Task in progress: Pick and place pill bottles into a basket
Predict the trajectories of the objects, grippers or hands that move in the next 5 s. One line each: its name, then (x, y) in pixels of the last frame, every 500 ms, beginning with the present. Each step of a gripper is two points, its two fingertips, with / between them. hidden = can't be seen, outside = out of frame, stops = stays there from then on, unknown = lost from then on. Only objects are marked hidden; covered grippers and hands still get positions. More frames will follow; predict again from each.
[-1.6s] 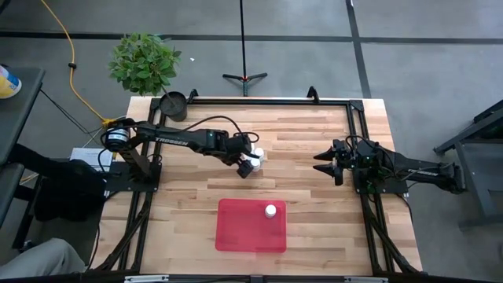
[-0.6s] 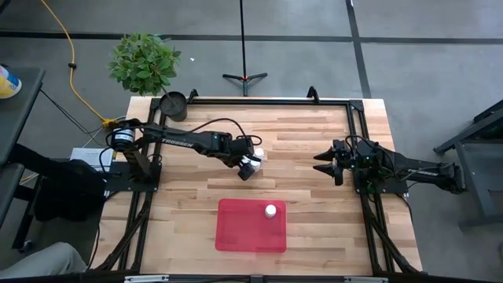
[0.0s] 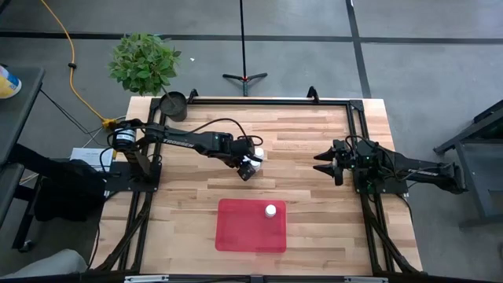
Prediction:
large white pill bottle: (245, 161) (245, 161) (245, 161) (244, 161) hidden hidden hidden hidden hidden (217, 112) (225, 125)
robot's left gripper: (241, 160)/(249, 169) (244, 161)/(250, 168) (243, 164)/(248, 171) (241, 165)/(245, 172) (240, 156)/(243, 164) (239, 148)/(241, 157) (236, 143)/(239, 152) (227, 129)/(230, 139) (218, 112)/(222, 123) (213, 105)/(217, 116) (218, 117)/(219, 127)

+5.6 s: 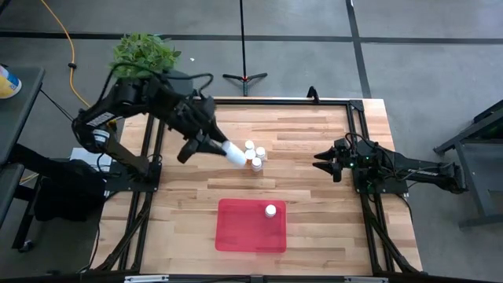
large white pill bottle: (233, 153) (241, 175) (248, 198) (254, 217) (255, 222) (259, 226) (264, 228) (269, 229) (271, 231) stops
robot's left gripper: (229, 145)/(226, 155) (235, 184)/(229, 194) (246, 204)/(242, 214) (255, 209)/(253, 219) (254, 219)/(253, 229) (263, 215)/(261, 226) (266, 221)/(263, 232) (271, 222)/(269, 233) (269, 222)/(268, 232) (273, 227)/(271, 237) (272, 228)/(270, 238)

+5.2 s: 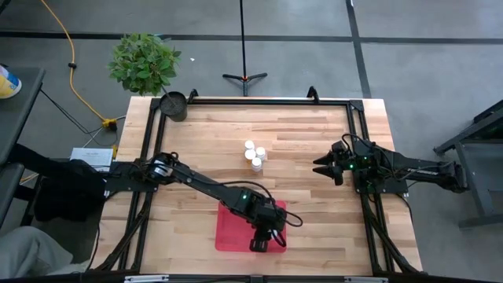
robot's left gripper: (272, 228)/(270, 238) (272, 228)/(270, 238) (272, 224)/(268, 241) (275, 209)/(272, 229) (274, 185)/(274, 207) (264, 158)/(267, 180) (257, 134)/(266, 153) (247, 115)/(263, 127) (232, 103)/(250, 106) (238, 105)/(254, 104) (241, 110)/(257, 108)

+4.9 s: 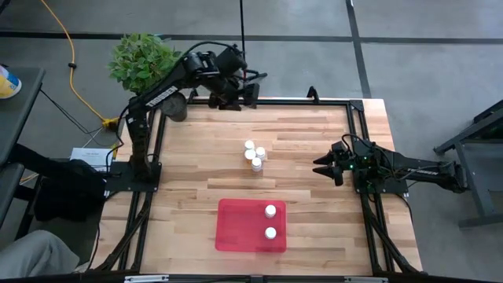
robot's left gripper: (240, 110)/(257, 108) (242, 117)/(259, 118) (239, 121)/(256, 123) (241, 131)/(258, 135) (240, 134)/(256, 140) (243, 142)/(259, 148) stops

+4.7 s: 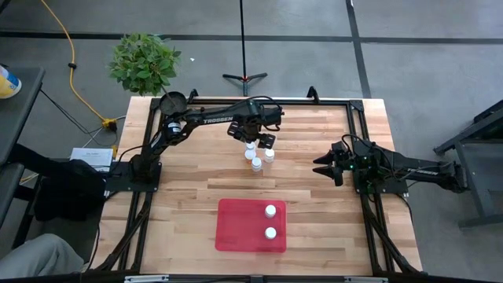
white pill bottle: (251, 147) (251, 147) (251, 147) (251, 147) (252, 146) (252, 147) (256, 145) (267, 132) (273, 137) (267, 155) (256, 176)
robot's left gripper: (244, 141)/(259, 146) (244, 140)/(259, 145) (244, 141)/(259, 146) (241, 146)/(255, 151) (245, 144)/(259, 149) (249, 146)/(257, 149) (252, 142)/(260, 146) (265, 126)/(273, 130) (269, 131)/(275, 136) (268, 148)/(273, 152) (250, 162)/(254, 169)

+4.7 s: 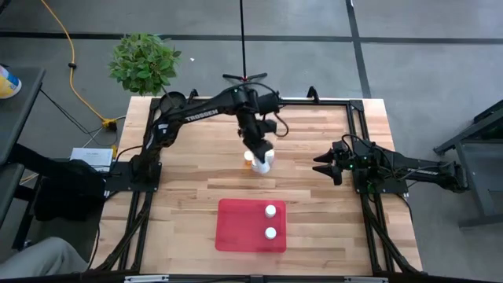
white pill bottle: (262, 164) (252, 184) (244, 201) hidden hidden hidden hidden hidden hidden hidden hidden
robot's left gripper: (258, 157)/(263, 162) (247, 172)/(250, 180) (238, 197)/(240, 210) (241, 214)/(242, 226) (251, 217)/(253, 228) (251, 223)/(253, 234) (251, 226)/(254, 236) (252, 226)/(255, 236) (256, 228)/(258, 239) (256, 228)/(258, 239) (260, 228)/(262, 243)

